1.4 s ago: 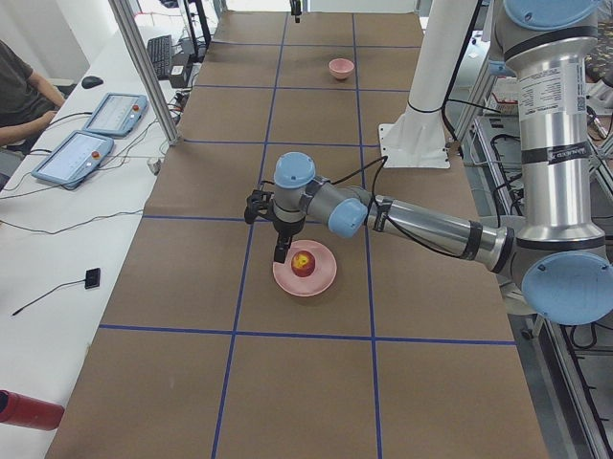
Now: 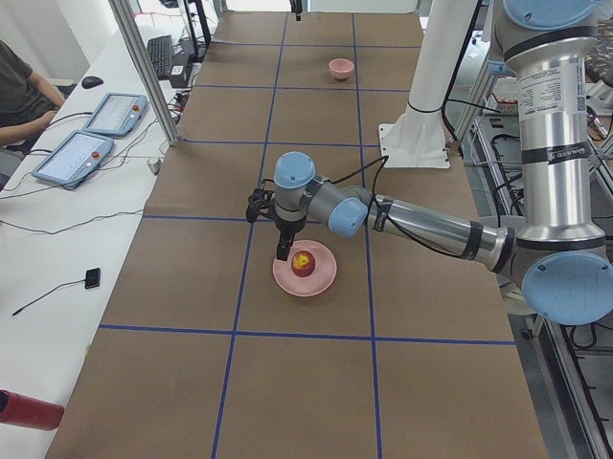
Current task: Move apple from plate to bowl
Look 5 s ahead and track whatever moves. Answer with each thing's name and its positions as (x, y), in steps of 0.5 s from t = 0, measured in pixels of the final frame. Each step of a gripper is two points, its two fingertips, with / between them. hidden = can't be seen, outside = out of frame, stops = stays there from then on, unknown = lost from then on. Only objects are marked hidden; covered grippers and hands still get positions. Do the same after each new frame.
small pink bowl: (341, 69) (341, 69) (341, 69) (341, 69) (341, 69) (341, 69) (336, 68) (331, 66) (326, 65) (296, 80) (281, 107)
robot's right gripper: (300, 24)/(296, 16) (301, 24)/(296, 16) (303, 25)/(297, 18) (319, 41)/(312, 34) (334, 54)/(327, 47) (340, 65)/(333, 57) (341, 69)/(336, 63) (340, 66)/(339, 66) (325, 64)/(325, 64) (295, 83)/(295, 82) (279, 115)/(279, 115)

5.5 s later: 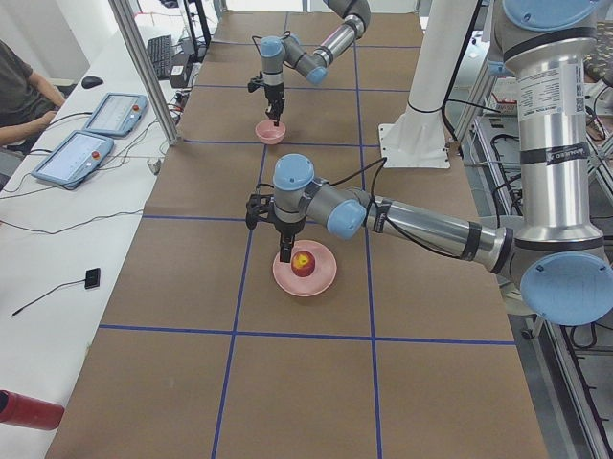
red and yellow apple: (303, 263) (303, 263) (303, 263) (303, 263) (303, 263) (303, 263) (302, 262) (297, 221) (289, 161) (280, 136) (272, 125)
robot's left gripper: (285, 259)/(289, 232) (285, 261)/(289, 233) (291, 260)/(294, 234) (299, 264)/(303, 240) (301, 272)/(305, 249) (303, 277)/(306, 254) (303, 274)/(305, 255) (298, 238)/(300, 219) (291, 160)/(290, 145) (278, 128)/(276, 116) (274, 129)/(272, 118)
robot's right gripper: (278, 128)/(279, 128) (278, 130)/(279, 128) (275, 114)/(283, 107) (282, 92)/(289, 86) (284, 93)/(291, 87) (282, 90)/(289, 84) (286, 65)/(292, 60) (298, 42)/(300, 36) (303, 34)/(304, 28) stops

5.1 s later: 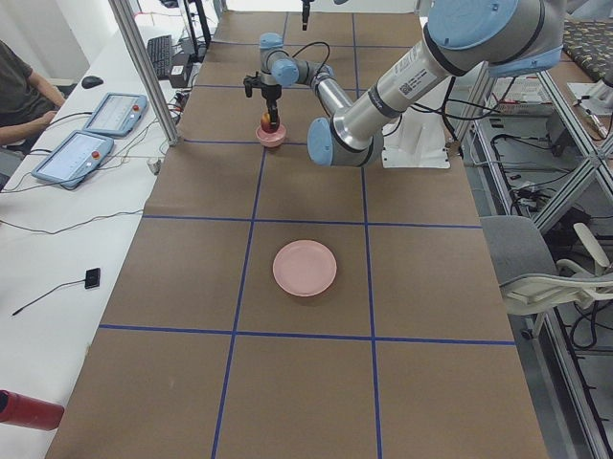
robot's left gripper: (274, 130)/(272, 120) (276, 134)/(274, 123) (276, 135)/(274, 124) (275, 134)/(274, 121) (274, 145)/(276, 131) (267, 196)/(277, 178) (259, 252)/(274, 228) (261, 269)/(276, 243) (266, 274)/(280, 248) stops
robot's right gripper: (306, 33)/(307, 27) (306, 33)/(308, 27) (307, 34)/(308, 27) (307, 33)/(308, 27) (304, 29)/(306, 22) (301, 26)/(303, 20) (301, 26)/(302, 19) (300, 24)/(301, 18) (301, 17)/(301, 11) stops

